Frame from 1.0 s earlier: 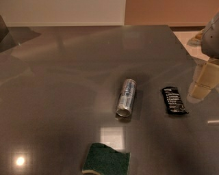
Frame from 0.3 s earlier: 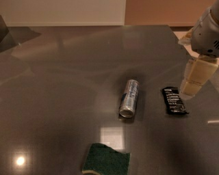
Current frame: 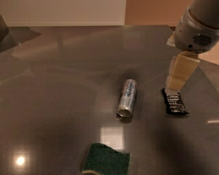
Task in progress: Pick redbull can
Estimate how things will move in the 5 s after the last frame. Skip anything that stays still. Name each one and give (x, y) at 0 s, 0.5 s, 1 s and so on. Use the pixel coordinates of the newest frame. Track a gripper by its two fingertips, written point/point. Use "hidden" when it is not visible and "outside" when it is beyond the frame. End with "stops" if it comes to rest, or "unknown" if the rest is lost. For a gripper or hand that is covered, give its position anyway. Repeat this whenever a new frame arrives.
silver Red Bull can: (127, 98) (127, 98) (129, 98) (128, 98) (128, 98) (128, 98) (129, 98) (128, 98) (128, 98) (130, 97) (133, 94)
robot gripper: (170, 93)/(168, 43) (148, 90)/(160, 47) (131, 89)/(158, 52) (126, 90)/(160, 56) (120, 91)/(162, 61) (116, 90)/(162, 66) (112, 89)/(162, 71) (112, 92)/(163, 78) (111, 96)/(162, 85) (118, 99)/(150, 93) (123, 98)/(142, 94)

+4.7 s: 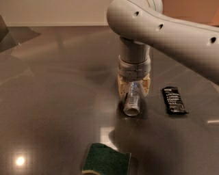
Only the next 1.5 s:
silver Red Bull can: (133, 97) (133, 93) (130, 87) (128, 81)
robot gripper: (123, 100)/(144, 96) (123, 97)/(141, 93) (120, 90)/(138, 85) (117, 84)/(136, 79)

